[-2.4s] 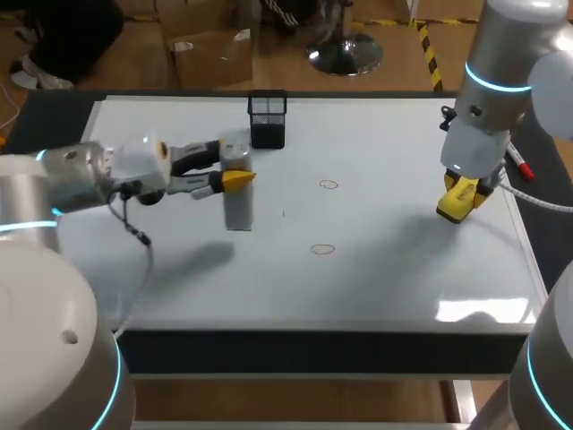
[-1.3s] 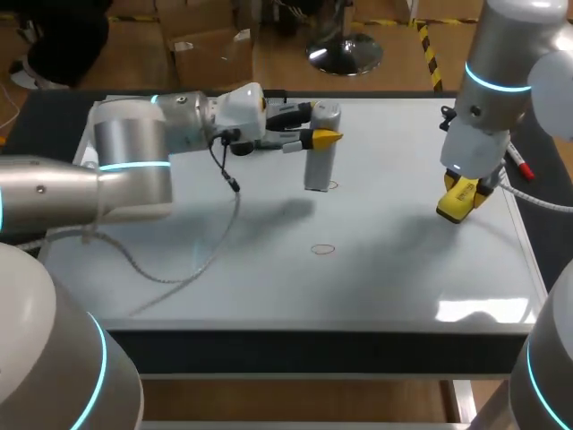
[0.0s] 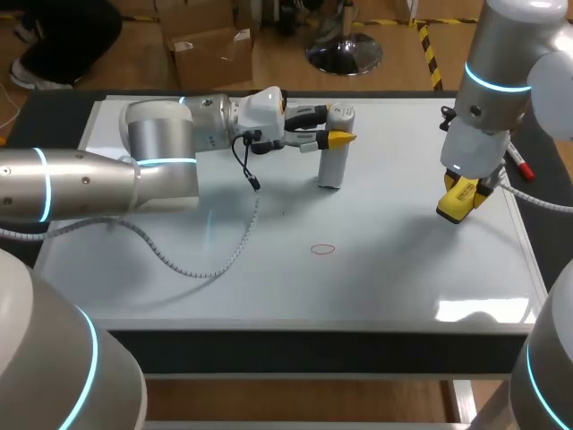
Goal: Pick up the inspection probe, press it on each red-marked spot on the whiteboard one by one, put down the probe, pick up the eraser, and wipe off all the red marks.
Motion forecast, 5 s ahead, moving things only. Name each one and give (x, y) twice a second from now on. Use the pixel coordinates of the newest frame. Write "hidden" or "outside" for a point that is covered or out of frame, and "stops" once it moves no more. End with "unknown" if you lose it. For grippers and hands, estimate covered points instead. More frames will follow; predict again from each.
grey inspection probe: (336, 146) (334, 146) (334, 146) (334, 146) (332, 128) (337, 90) (337, 70) (338, 57) stops
yellow whiteboard eraser: (459, 198) (459, 198) (459, 198) (459, 198) (459, 198) (459, 198) (459, 198) (459, 198) (457, 197) (426, 192) (371, 182)
robot's left gripper: (347, 122) (343, 124) (344, 125) (344, 125) (343, 103) (347, 64) (349, 37) (349, 30) stops
robot's right gripper: (465, 196) (465, 196) (465, 196) (465, 196) (465, 196) (465, 196) (465, 196) (465, 196) (465, 196) (432, 189) (367, 177)

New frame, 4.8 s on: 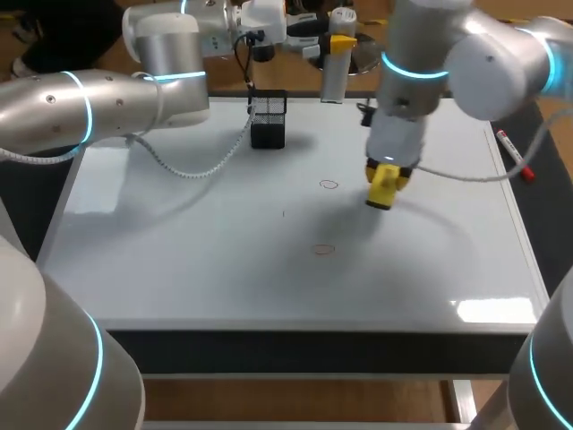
yellow whiteboard eraser: (384, 185) (350, 178) (322, 173) (320, 178) (323, 182) (343, 184) (355, 183) (397, 176) (435, 187) (445, 193) (447, 193)
robot's right gripper: (388, 182) (344, 168) (322, 171) (319, 177) (325, 179) (345, 181) (359, 179) (400, 172) (439, 184) (450, 190) (451, 190)

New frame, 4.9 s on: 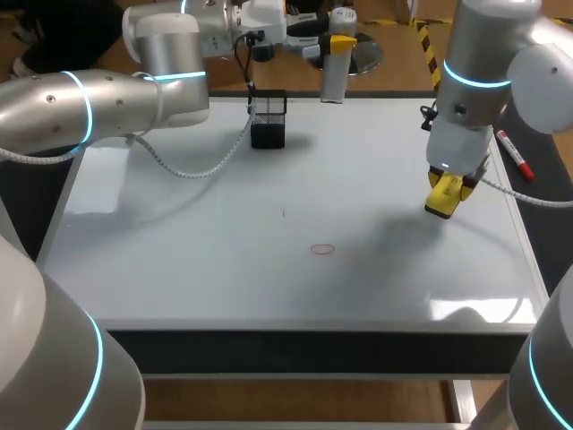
grey inspection probe: (338, 56) (338, 57) (332, 69) (328, 103) (326, 145) (322, 178) (327, 195) (327, 201) (327, 207) stops
robot's left gripper: (348, 28) (349, 31) (341, 41) (340, 80) (337, 121) (333, 157) (338, 170) (339, 181) (337, 185) stops

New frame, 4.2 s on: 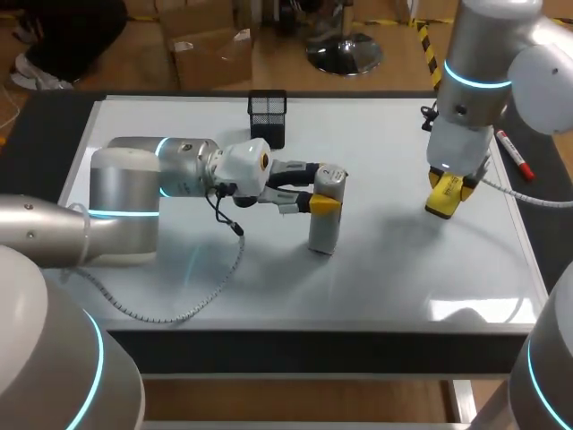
grey inspection probe: (327, 210) (327, 209) (327, 209) (324, 204) (308, 179) (288, 158) (263, 144) (243, 135) (228, 136) (214, 137) (208, 137)
yellow whiteboard eraser: (447, 193) (447, 193) (447, 193) (447, 193) (447, 193) (447, 193) (447, 193) (447, 193) (447, 193) (447, 193) (423, 203)
robot's left gripper: (337, 186) (337, 188) (337, 188) (339, 184) (323, 157) (295, 132) (270, 114) (245, 108) (221, 109) (212, 111) (211, 111)

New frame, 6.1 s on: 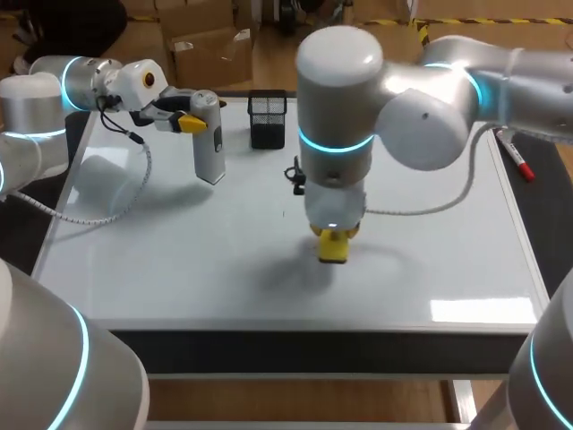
yellow whiteboard eraser: (334, 236) (311, 248) (309, 252) (328, 251) (346, 250) (357, 241) (368, 232) (374, 222) (376, 186) (365, 163) (350, 144)
robot's right gripper: (337, 232) (312, 245) (309, 249) (320, 250) (348, 249) (363, 244) (372, 228) (374, 225) (376, 184) (361, 157) (348, 140)

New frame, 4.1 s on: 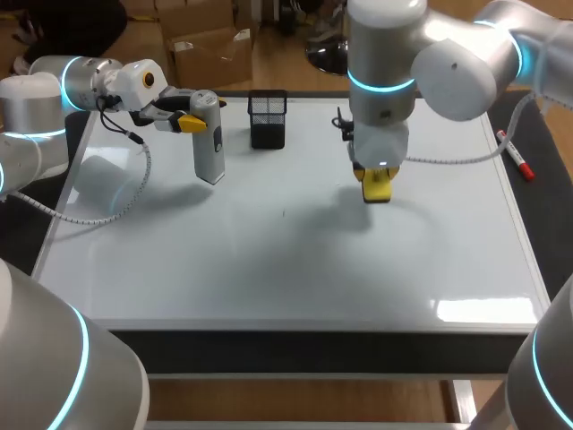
grey inspection probe: (208, 137) (208, 137) (208, 137) (208, 137) (208, 137) (208, 137) (208, 137) (208, 137) (208, 137) (208, 137) (205, 123)
yellow whiteboard eraser: (376, 177) (362, 159) (347, 141) (343, 139) stops
robot's left gripper: (211, 111) (211, 111) (211, 111) (211, 111) (211, 111) (211, 111) (211, 111) (211, 111) (211, 111) (211, 111) (204, 99)
robot's right gripper: (376, 176) (357, 153) (348, 138) (341, 135) (342, 136) (347, 134) (361, 127) (393, 110) (414, 104) (419, 102) (419, 103)

